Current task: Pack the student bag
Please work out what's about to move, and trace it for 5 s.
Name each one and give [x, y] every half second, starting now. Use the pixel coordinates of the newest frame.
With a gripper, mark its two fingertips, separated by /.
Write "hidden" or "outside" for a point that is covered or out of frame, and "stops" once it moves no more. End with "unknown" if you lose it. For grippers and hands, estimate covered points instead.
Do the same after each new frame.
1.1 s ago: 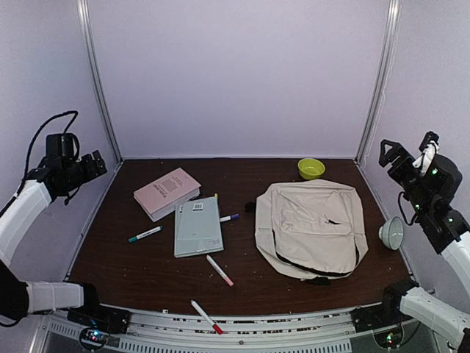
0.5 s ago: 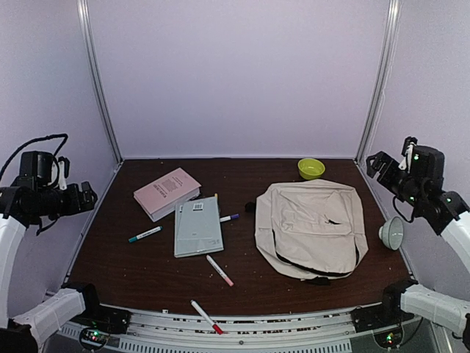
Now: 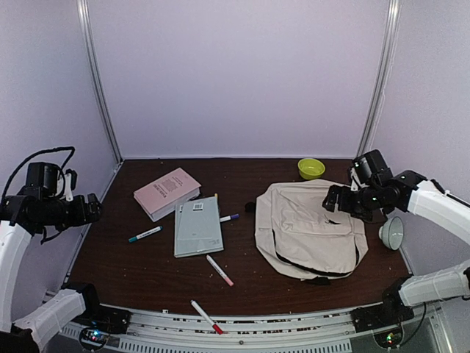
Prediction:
beige backpack: [311, 229] [311, 229] [311, 229] [299, 231] stops
left gripper: [93, 195]/[102, 209] [95, 195]/[105, 210] [95, 195]/[105, 210] [95, 195]/[105, 210] [96, 195]/[106, 211] [97, 196]/[107, 211] [98, 196]/[107, 211] [97, 196]/[107, 211] [97, 196]/[107, 211] [93, 185]/[103, 199] [107, 193]/[112, 211]
right gripper: [330, 190]/[325, 208] [281, 248]/[289, 260] [280, 255]/[288, 263] [250, 230]/[258, 242] [251, 243]/[260, 254] [257, 260]/[267, 271] [260, 262]/[271, 273] [262, 257]/[274, 269] [264, 252]/[277, 265] [327, 185]/[330, 202] [355, 192]/[352, 209]

